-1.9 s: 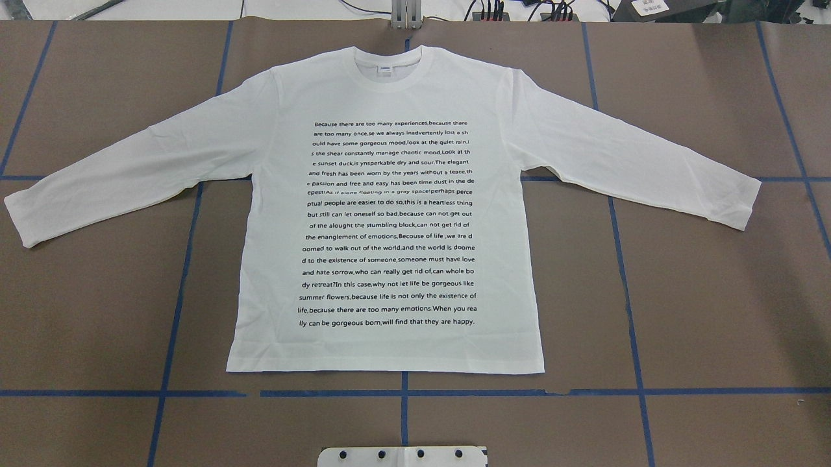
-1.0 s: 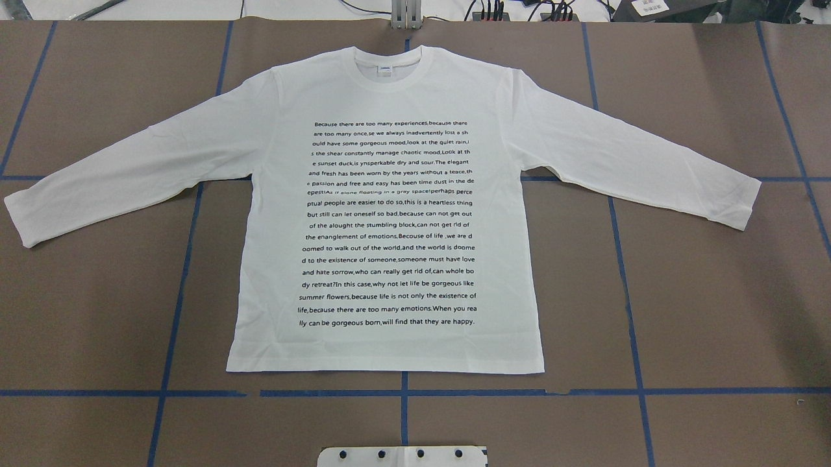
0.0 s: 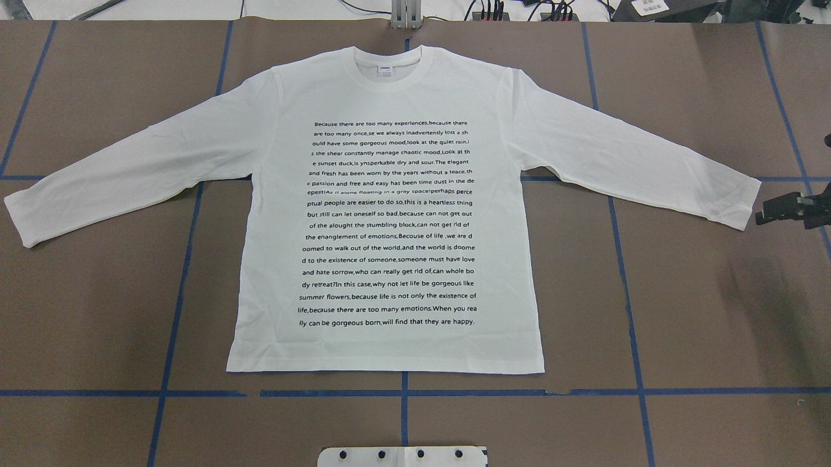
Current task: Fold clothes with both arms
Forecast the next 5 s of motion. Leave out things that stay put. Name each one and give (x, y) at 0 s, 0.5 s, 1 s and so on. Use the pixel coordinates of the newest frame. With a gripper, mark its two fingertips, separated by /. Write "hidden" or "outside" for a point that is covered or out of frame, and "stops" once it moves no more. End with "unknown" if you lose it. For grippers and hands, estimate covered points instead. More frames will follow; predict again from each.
white long-sleeve shirt: (380, 206) (380, 206) (380, 206) (379, 206) (377, 205) (374, 205) (364, 206) (354, 207) (348, 208) stops
robot's right gripper: (748, 219)/(790, 223) (736, 216)/(775, 219) (730, 215)/(769, 218) (725, 217)/(757, 220) (732, 212)/(734, 212) (685, 161)/(686, 161) (540, 125)/(541, 126) (423, 110)/(424, 110) (336, 128)/(338, 128) (305, 148)/(307, 148) (290, 165)/(292, 165)

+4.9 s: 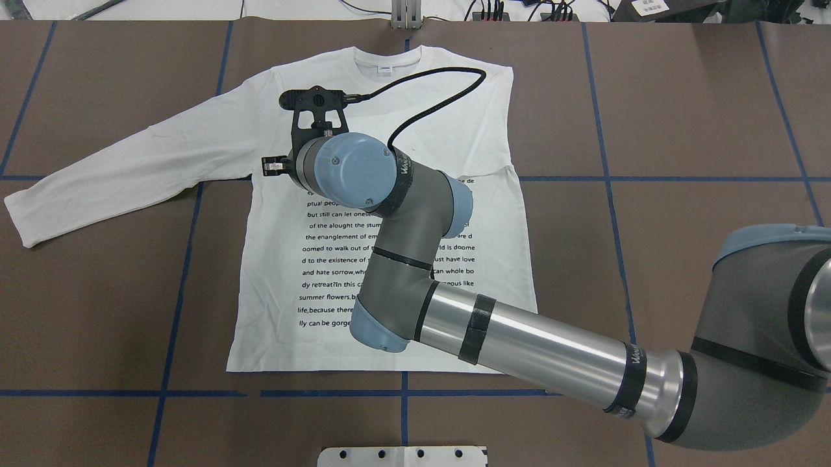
robot's left gripper: outside outside outside outside outside outside outside/(20, 210) (11, 224)/(44, 232) (17, 233)/(47, 240) (16, 235)/(43, 242) (23, 237)/(39, 241)
robot's right gripper: (293, 162)/(295, 162) (279, 178)/(284, 177) (276, 181)/(324, 178) (364, 138)/(413, 140) (520, 102)/(566, 99) (661, 103)/(706, 97) (699, 119)/(746, 114) (707, 126)/(753, 121) stops

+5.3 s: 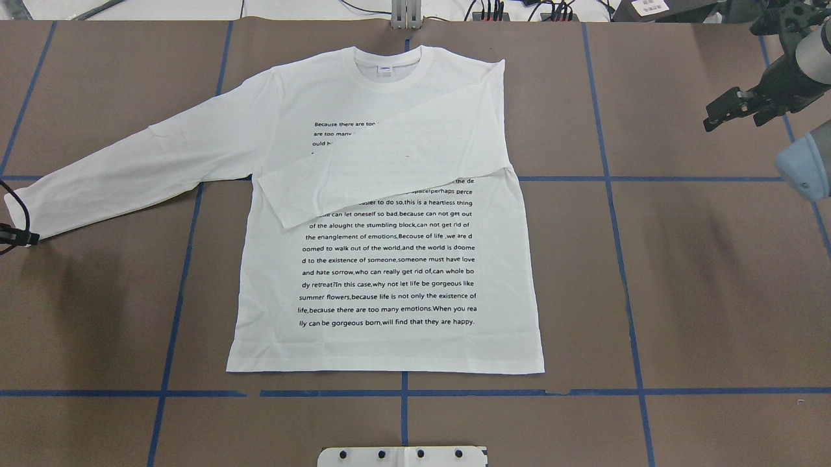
white long-sleeve shirt: (345, 210) (345, 210) (345, 210) (345, 210) (353, 209) (364, 209) (375, 212) (385, 215) stops
robot's left gripper: (26, 238)/(36, 240) (29, 240)/(37, 242) (32, 241)/(39, 243) (40, 238)/(41, 238) (79, 206)/(79, 207) (158, 151)/(159, 151) (281, 146)/(281, 146) (376, 163)/(377, 163) (427, 207)/(428, 207) (446, 226)/(447, 226) (448, 228)/(452, 228)

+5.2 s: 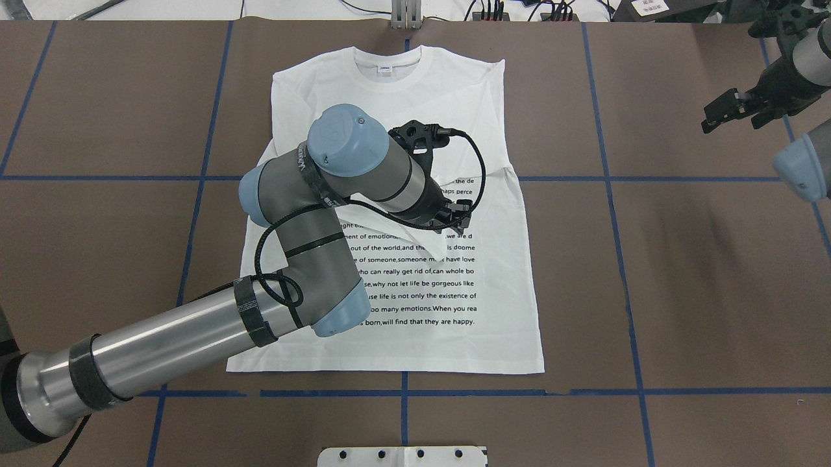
robot's left gripper: (443, 228)/(461, 229) (416, 224)/(462, 226) (344, 183)/(386, 191) (276, 149)/(317, 166) (229, 135)/(268, 156) (218, 135)/(255, 158) stops
robot's right gripper: (705, 129)/(752, 125) (675, 125)/(721, 124) (611, 125)/(658, 125) (539, 136)/(586, 138) (474, 160)/(522, 161) (418, 178)/(466, 176) (400, 190)/(445, 187) (397, 203)/(441, 199) (413, 194)/(456, 188) (430, 187)/(472, 179) (441, 182)/(484, 172)

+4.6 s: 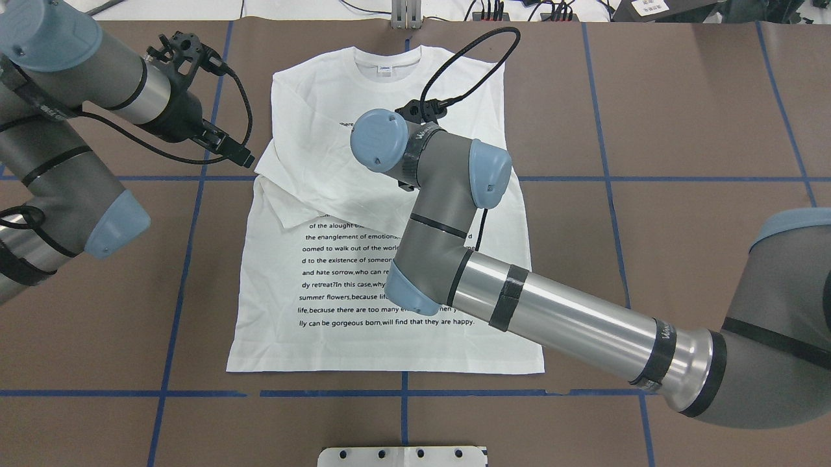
robot's left gripper: (213, 139)/(250, 162) (214, 141)/(251, 163) (214, 140)/(251, 163) (214, 140)/(251, 163) (214, 140)/(252, 163) (215, 140)/(252, 163) (213, 141)/(251, 163) (184, 173)/(227, 190) (180, 260)/(228, 270) (201, 330)/(252, 332) (212, 349)/(256, 346)
robot's right gripper: (433, 187)/(476, 178) (439, 179)/(482, 169) (430, 175)/(474, 171) (433, 183)/(477, 180) (456, 193)/(499, 185) (515, 200)/(559, 183) (504, 192)/(552, 178) (509, 225)/(560, 222) (515, 291)/(570, 294) (520, 330)/(573, 334) (524, 333)/(577, 338)

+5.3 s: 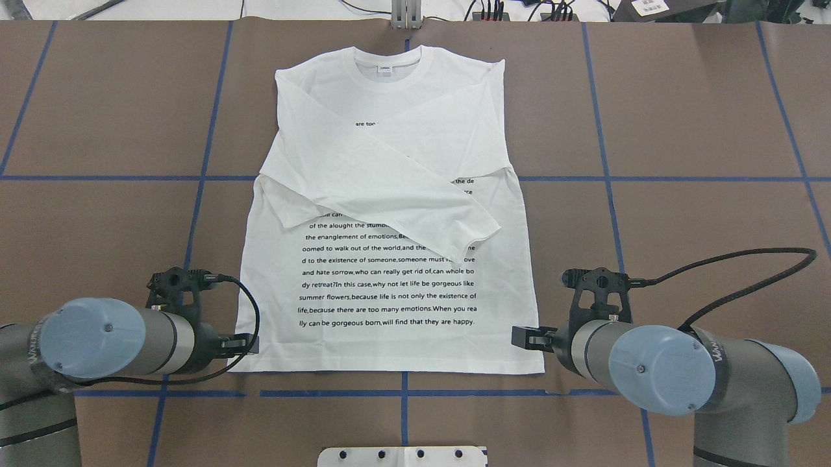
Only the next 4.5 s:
robot's left gripper: (215, 350)/(253, 347) (223, 351)/(259, 348) (227, 356)/(261, 354) (229, 360)/(261, 359) (236, 362)/(256, 361) (247, 362)/(247, 362) (251, 361)/(251, 361) (256, 363)/(257, 363) stops
robot's right gripper: (524, 334)/(577, 338) (525, 334)/(577, 338) (525, 335)/(578, 339) (525, 335)/(578, 340) (525, 337)/(577, 341) (525, 338)/(577, 342) (524, 338)/(576, 343) (517, 353)/(566, 359) (519, 364)/(556, 368) (521, 367)/(552, 371)

